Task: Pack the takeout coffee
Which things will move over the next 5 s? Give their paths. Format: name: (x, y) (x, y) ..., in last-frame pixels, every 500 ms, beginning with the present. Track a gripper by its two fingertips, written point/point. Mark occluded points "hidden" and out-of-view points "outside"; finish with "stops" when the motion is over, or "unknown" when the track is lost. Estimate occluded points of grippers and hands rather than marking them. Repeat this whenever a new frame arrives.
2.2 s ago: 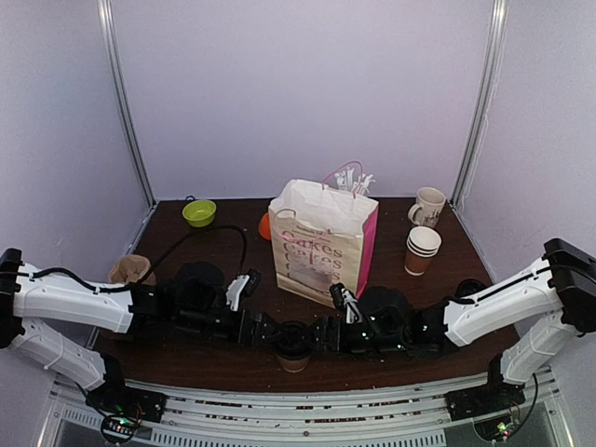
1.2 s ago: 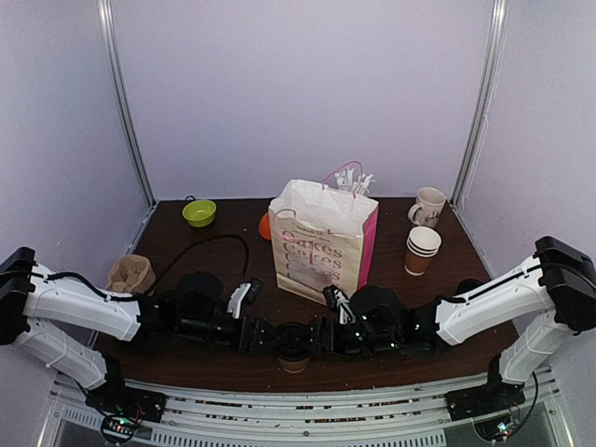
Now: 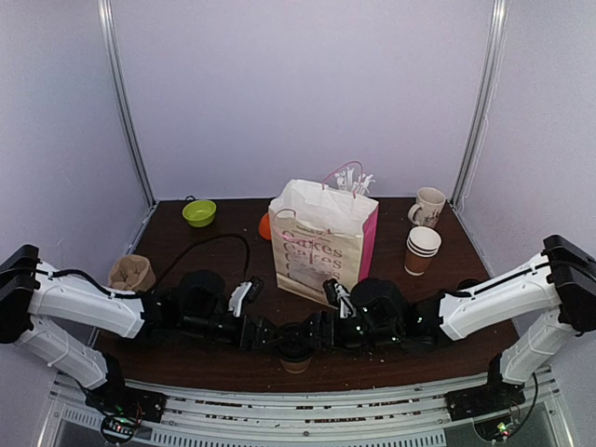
brown coffee cup with black lid: (295, 347) (296, 347) (297, 347) (298, 346) (299, 346) (301, 345) (304, 345) (301, 349) (304, 354) stops
robot's left gripper: (268, 336)/(286, 339) (258, 329)/(281, 334) (252, 338)/(272, 342) (255, 339)/(275, 342) (261, 340)/(278, 342) (268, 343)/(281, 344) (277, 349)/(286, 350) (262, 345)/(280, 348) (255, 342)/(276, 347) (264, 334)/(284, 339) (273, 335)/(292, 339)
robot's right gripper: (292, 334)/(314, 340) (310, 329)/(330, 337) (318, 327)/(336, 335) (321, 329)/(338, 338) (318, 332)/(334, 341) (317, 329)/(331, 338) (317, 326)/(330, 334) (320, 329)/(338, 338) (330, 333)/(349, 342) (329, 335)/(348, 342) (315, 334)/(333, 341)

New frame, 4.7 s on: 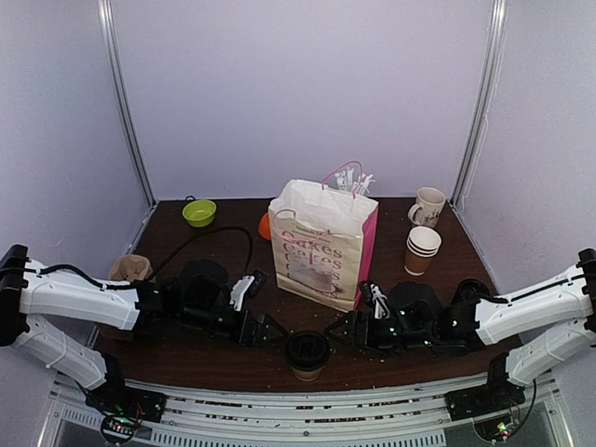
brown coffee cup with black lid: (307, 355) (307, 355) (306, 357) (306, 357) (306, 358) (306, 358) (306, 358) (344, 334) (401, 297) (423, 288) (429, 289)
robot's left gripper: (266, 331)/(287, 336) (277, 337)/(294, 340) (283, 338)/(294, 341) (272, 325)/(294, 332) (235, 297)/(261, 304) (220, 300)/(248, 306) (220, 302)/(248, 309) (221, 304)/(249, 310) (226, 306)/(255, 313) (231, 310)/(259, 317) (232, 311)/(261, 320)
robot's right gripper: (325, 333)/(344, 341) (313, 334)/(330, 342) (316, 336)/(330, 344) (317, 325)/(339, 330) (293, 349)/(327, 330) (294, 359)/(327, 333) (295, 360)/(323, 337) (310, 355)/(336, 335) (392, 289)/(420, 283) (427, 279)/(453, 277) (422, 279)/(451, 279)

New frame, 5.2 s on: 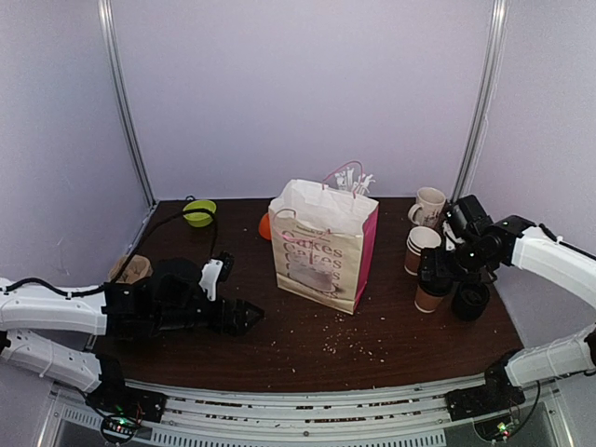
stack of cardboard cup carriers: (122, 298) (122, 298) (122, 298) (122, 298) (125, 298) (138, 298) (177, 309) (201, 318) stops
single cardboard cup carrier: (122, 291) (122, 291) (122, 291) (122, 291) (124, 290) (136, 291) (174, 302) (200, 310) stops
robot's left gripper: (233, 304)/(262, 313) (201, 248)/(236, 248) (120, 226)/(151, 217) (86, 267)/(115, 249) (108, 286)/(127, 274) (124, 283)/(132, 277) (168, 294)/(177, 288) (172, 291)/(203, 277) (201, 281)/(226, 284) (216, 292)/(233, 298) (220, 294)/(232, 298)
robot's right gripper: (419, 271)/(454, 273) (393, 257)/(423, 256) (393, 200)/(417, 201) (280, 261)/(305, 241) (259, 258)/(284, 235) (257, 259)/(284, 236) (242, 281)/(271, 260) (241, 284)/(272, 263) (245, 315)/(275, 293) (250, 348)/(280, 326) (250, 345)/(280, 324)

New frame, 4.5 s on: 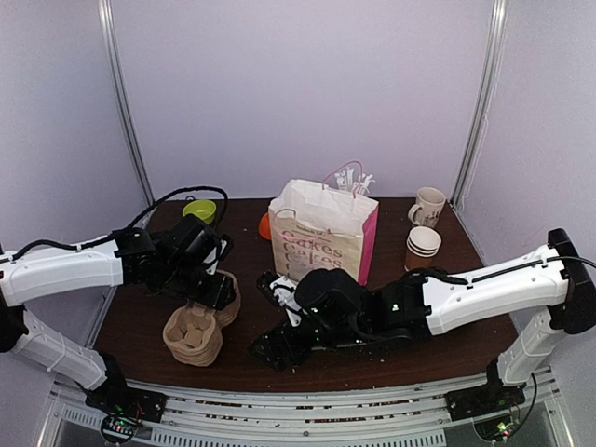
robot's left gripper: (215, 291)/(233, 298) (220, 294)/(231, 298) (226, 296)/(230, 297) (226, 294)/(226, 294) (219, 276)/(219, 276) (191, 290)/(213, 298) (192, 315)/(212, 326) (197, 330)/(208, 337) (200, 330)/(203, 333) (198, 319)/(201, 320) (202, 321)/(204, 322)
robot's right gripper: (250, 349)/(279, 326) (250, 345)/(280, 324) (250, 345)/(281, 323) (249, 343)/(280, 322) (246, 339)/(278, 320) (245, 334)/(277, 316) (245, 333)/(278, 318) (242, 330)/(276, 317) (241, 329)/(275, 316) (240, 329)/(274, 316) (233, 320)/(265, 319)

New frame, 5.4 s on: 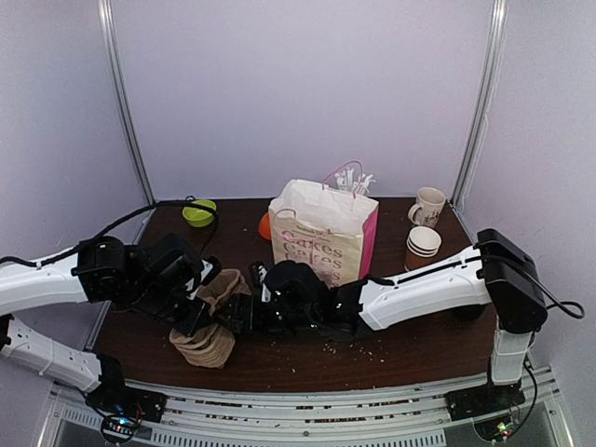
single cardboard cup carrier: (207, 310) (207, 310) (207, 304) (208, 272) (203, 249) (224, 273) (285, 335) (311, 354) (327, 364) stops
robot's left gripper: (206, 321)/(208, 322) (206, 322)/(208, 322) (207, 320)/(208, 320) (199, 285)/(200, 285) (192, 258)/(193, 258) (195, 280)/(195, 281) (263, 348)/(263, 349) (308, 365)/(308, 365) (297, 336)/(311, 377) (217, 288)/(254, 314) (178, 295)/(216, 306)
robot's right gripper: (216, 315)/(245, 323) (213, 320)/(238, 331) (216, 323)/(233, 334) (223, 329)/(240, 340) (214, 323)/(243, 334) (278, 344)/(304, 330) (350, 276)/(376, 260) (379, 253)/(408, 246) (373, 256)/(403, 249) (379, 251)/(408, 246) (372, 260)/(401, 253)

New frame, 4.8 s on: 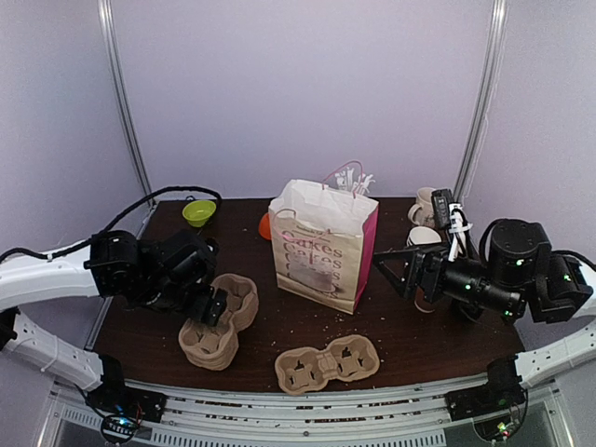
stack of cardboard cup carriers: (218, 322) (218, 322) (220, 322) (211, 311) (176, 273) (160, 253) (159, 248) stops
robot's left gripper: (188, 292)/(225, 307) (196, 296)/(233, 310) (206, 304)/(240, 322) (202, 299)/(233, 313) (153, 269)/(183, 269) (145, 235)/(175, 233) (130, 213)/(163, 210) (160, 182)/(197, 181) (219, 157)/(248, 156) (237, 183)/(262, 185) (232, 183)/(257, 186)
robot's right gripper: (375, 258)/(404, 251) (370, 263)/(398, 256) (366, 267)/(395, 259) (363, 270)/(393, 261) (368, 267)/(397, 258) (361, 274)/(390, 263) (353, 268)/(384, 255) (370, 208)/(409, 210) (356, 195)/(389, 203) (351, 215)/(368, 218) (359, 203)/(362, 203)

